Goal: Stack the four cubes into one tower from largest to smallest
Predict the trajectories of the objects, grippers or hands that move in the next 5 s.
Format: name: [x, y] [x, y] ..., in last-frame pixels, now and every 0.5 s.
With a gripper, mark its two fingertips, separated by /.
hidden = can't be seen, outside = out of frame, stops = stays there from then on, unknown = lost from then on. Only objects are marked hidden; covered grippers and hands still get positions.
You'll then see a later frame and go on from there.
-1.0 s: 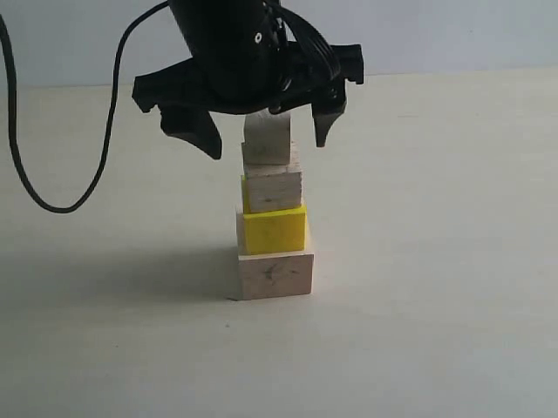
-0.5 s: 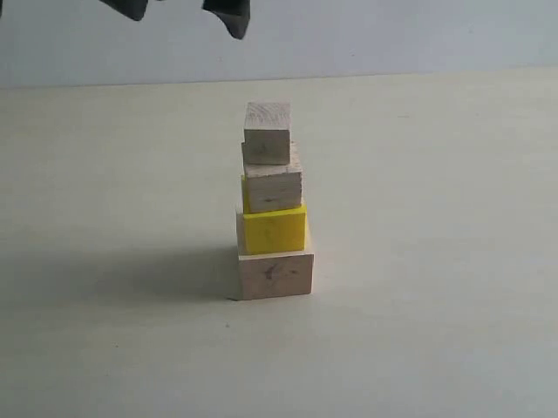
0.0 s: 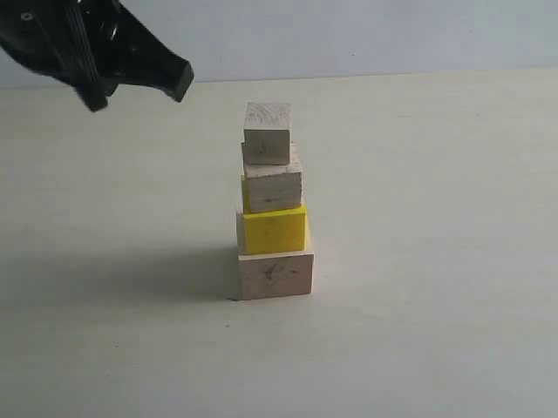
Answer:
robot's left gripper: [111, 81]/[112, 81] [57, 84]/[58, 84] outside outside outside outside outside outside outside stops
robot's right gripper: outside [523, 164]/[524, 164] [441, 207]/[442, 207] [419, 220]/[419, 220] [418, 218]/[418, 217] [417, 217]/[417, 217] [417, 217]/[417, 217] [417, 217]/[417, 217] [417, 217]/[417, 217] [417, 217]/[417, 217] [421, 210]/[421, 210]

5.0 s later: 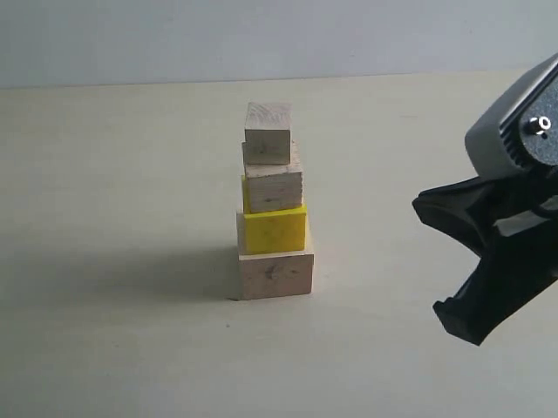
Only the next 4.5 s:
robot's right gripper: [421, 210]/[421, 210] [525, 106]/[525, 105] outside outside outside outside outside stops

